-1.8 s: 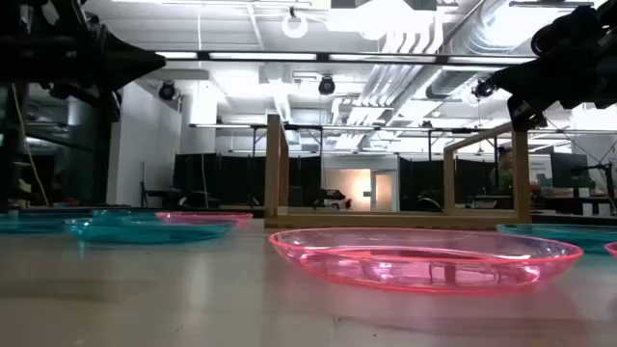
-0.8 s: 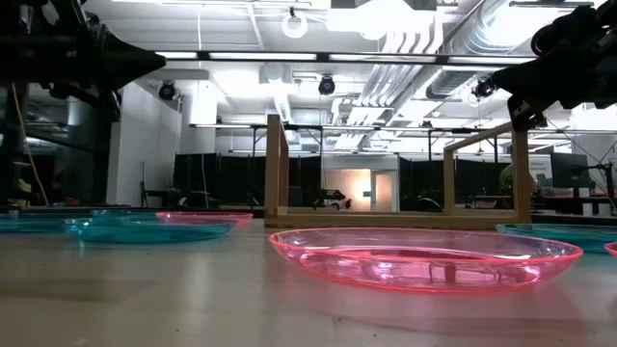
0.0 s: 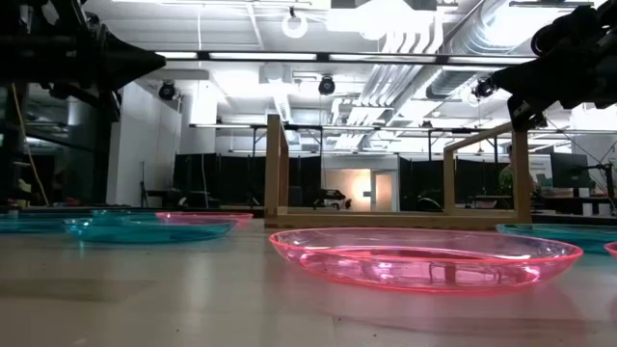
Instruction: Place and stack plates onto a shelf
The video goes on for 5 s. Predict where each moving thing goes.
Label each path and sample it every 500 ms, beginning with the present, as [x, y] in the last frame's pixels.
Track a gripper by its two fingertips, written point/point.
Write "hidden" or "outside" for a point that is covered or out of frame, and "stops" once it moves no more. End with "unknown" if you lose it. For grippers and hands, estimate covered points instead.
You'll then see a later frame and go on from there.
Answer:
teal plastic plate: [567, 237] [567, 237] [567, 237] [567, 237] [567, 237] [567, 237] [567, 237] [563, 237] [529, 205] [487, 164] [435, 129]
robot's right gripper: [493, 80]/[493, 80] [493, 80]/[493, 80] [493, 79]/[493, 79] [473, 73]/[473, 73] [459, 22]/[459, 23] outside outside outside outside [597, 199]/[597, 199] [472, 127]/[472, 127]

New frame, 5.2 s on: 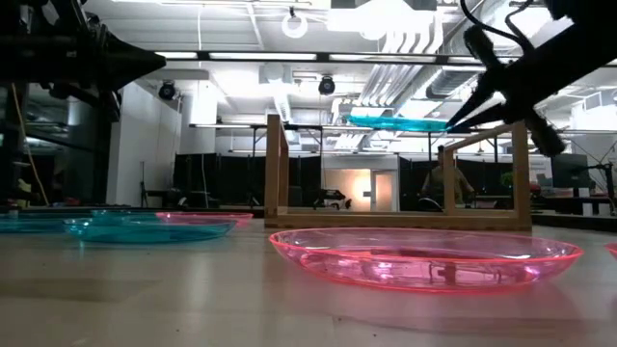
teal plastic plate: [399, 123] [389, 169] [412, 186] [417, 196] [422, 206] [427, 216] stops
robot's left gripper: [166, 63]/[166, 63] [166, 63]/[166, 63] [166, 63]/[166, 63] [166, 63]/[166, 63] [166, 63]/[166, 63] [166, 63]/[166, 63] [166, 63]/[166, 63] [164, 45]/[164, 45] [167, 17]/[167, 14] [123, 118]/[132, 115] [112, 181]/[119, 185]
robot's right gripper: [445, 130]/[445, 130] [429, 172]/[429, 172] [447, 179]/[447, 179] [451, 186]/[452, 186] [450, 184]/[461, 190] [397, 149]/[409, 157] [335, 65]/[341, 77] [374, 47]/[376, 58] outside outside/[371, 11] [372, 3]/[375, 17]

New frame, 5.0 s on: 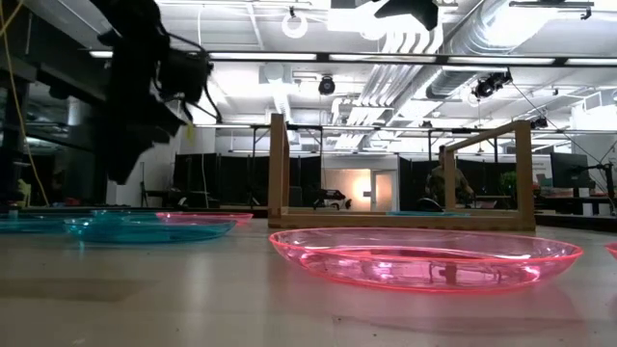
teal plastic plate: [130, 216] [130, 216] [130, 216] [135, 209] [141, 210] [143, 212] [142, 212] [141, 212] [140, 212] [136, 211] [133, 212]
pink plastic plate: [203, 220] [203, 220] [203, 220] [203, 220] [203, 220] [203, 220] [203, 220] [203, 220] [203, 218] [201, 201] [190, 207]
robot's left gripper: [112, 181]/[119, 185] [138, 203]/[140, 208] [131, 217]/[131, 224] [137, 210]/[137, 211] [145, 148]/[145, 148] [195, 64]/[195, 64] [164, 131]/[167, 132] [149, 179]/[157, 182] [151, 205]/[157, 211] [150, 214]/[155, 220] [154, 213]/[154, 213]
robot's right gripper: [372, 3]/[375, 17] [372, 3]/[375, 17] [372, 7]/[375, 20] [372, 8]/[375, 20] [370, 6]/[374, 19] outside/[366, 8] stops

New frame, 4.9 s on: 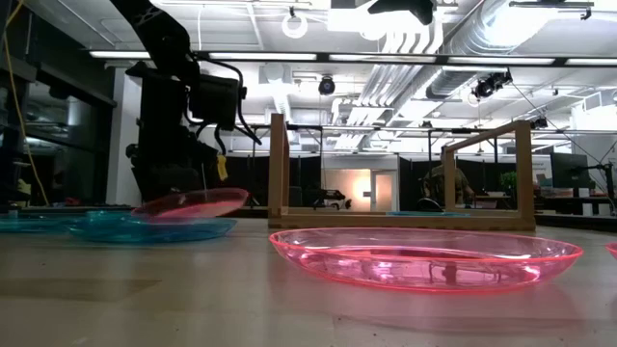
teal plastic plate: [130, 216] [144, 199] [206, 105] [287, 62] [379, 76] [415, 138] [427, 182] [426, 209] stops
robot's left gripper: [152, 216]/[153, 216] [161, 182]/[161, 182] [216, 84]/[216, 84] [290, 31]/[290, 31] [381, 60]/[381, 60] [418, 125]/[418, 125] [431, 175]/[431, 175] [433, 175]/[437, 178] [397, 135]/[404, 139] [349, 12]/outside outside
robot's right gripper: outside/[368, 12] outside/[369, 12] outside/[370, 8] outside outside outside outside outside outside outside outside

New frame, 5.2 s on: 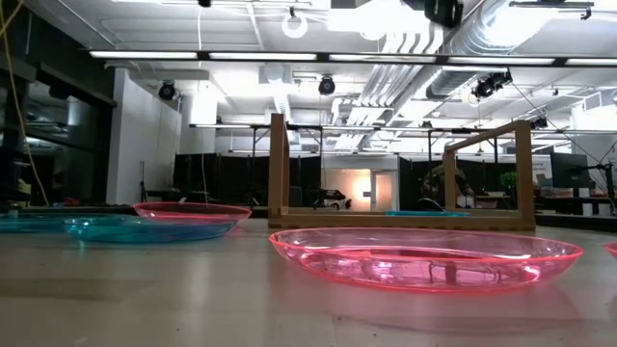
pink plastic plate: [425, 258] [425, 258] [425, 258] [407, 182] [389, 106] [370, 64] [348, 155] [332, 198] [330, 210] [331, 216] [331, 216]
robot's right gripper: outside/[404, 4] [496, 125]/[505, 153] [465, 213]/[482, 235] [448, 243]/[462, 258] [441, 151]/[441, 152] [410, 100]/[410, 100] [391, 163]/[391, 163] [367, 188]/[367, 188] [366, 179]/[378, 188] [348, 70]/[354, 90] [353, 11]/[355, 37]

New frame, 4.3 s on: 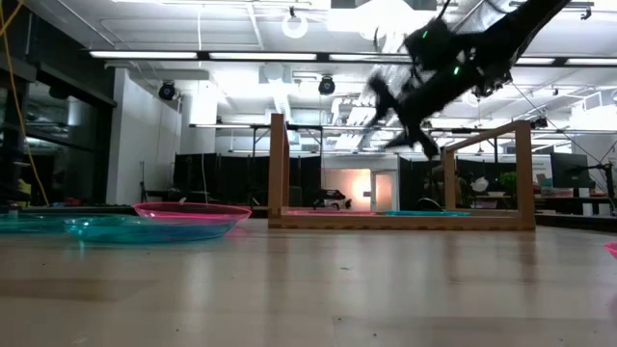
pink plastic plate: [192, 214] [192, 214] [192, 214] [192, 214] [192, 214] [192, 214] [198, 218] [201, 221] [202, 222] [197, 211] [192, 198]
teal plastic plate: [150, 230] [150, 230] [150, 230] [150, 230] [150, 230] [149, 225] [124, 226] [107, 231] stops
robot's left gripper: outside outside [232, 1]/outside [150, 143]/[130, 142] [158, 186]/[140, 194] [156, 194]/[135, 201] [159, 207]/[139, 218] [162, 208]/[157, 212] [161, 202]/[155, 205] [156, 219]/[140, 226] [154, 224]/[153, 225]
robot's right gripper: [359, 135]/[371, 149] [353, 14]/[356, 38] [353, 11]/[355, 37] [353, 19]/[356, 43] [354, 25]/[358, 49] stops

